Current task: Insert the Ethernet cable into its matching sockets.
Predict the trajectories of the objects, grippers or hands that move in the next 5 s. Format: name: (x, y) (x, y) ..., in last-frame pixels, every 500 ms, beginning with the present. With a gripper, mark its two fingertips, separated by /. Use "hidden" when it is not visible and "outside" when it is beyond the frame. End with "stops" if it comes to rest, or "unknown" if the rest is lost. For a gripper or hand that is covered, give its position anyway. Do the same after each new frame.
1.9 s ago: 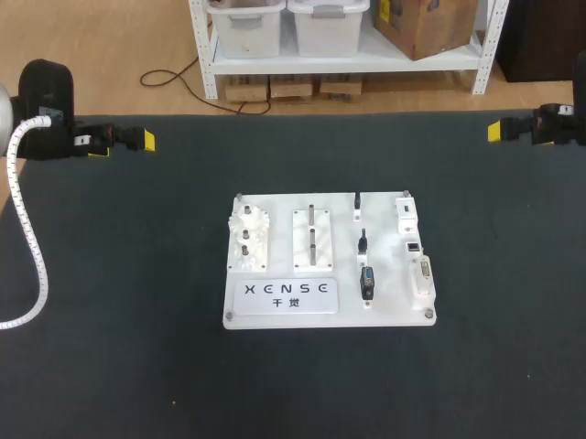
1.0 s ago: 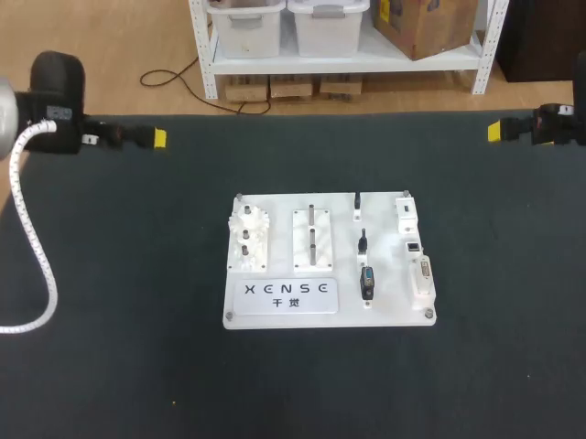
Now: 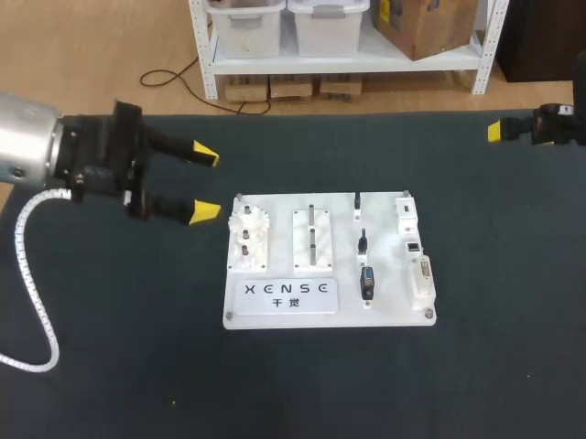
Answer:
robot's left gripper: (217, 162)/(217, 210) (243, 187)/(232, 237) (254, 201)/(248, 249) (260, 206)/(259, 254) (264, 207)/(264, 255) stops
robot's right gripper: (492, 136)/(533, 139) (492, 136)/(533, 139) (492, 136)/(533, 139) (492, 136)/(533, 139) (492, 137)/(532, 139) (424, 140)/(469, 142) (365, 187)/(420, 185) (350, 221)/(407, 218) (341, 241)/(396, 235) (347, 246)/(381, 242) (360, 245)/(368, 244)

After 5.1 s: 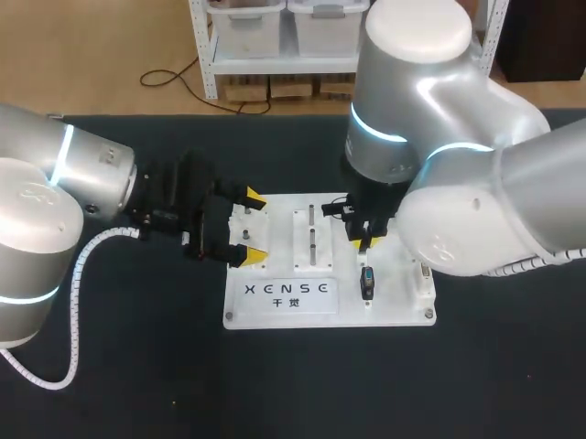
black Ethernet plug: (365, 241) (381, 223) (405, 224) (415, 228) (417, 229) (419, 229) stops
robot's right gripper: (360, 245)/(368, 244) (374, 228)/(383, 227) (398, 228)/(406, 227) (407, 232)/(416, 231) (412, 232)/(420, 232) (414, 234)/(423, 234) stops

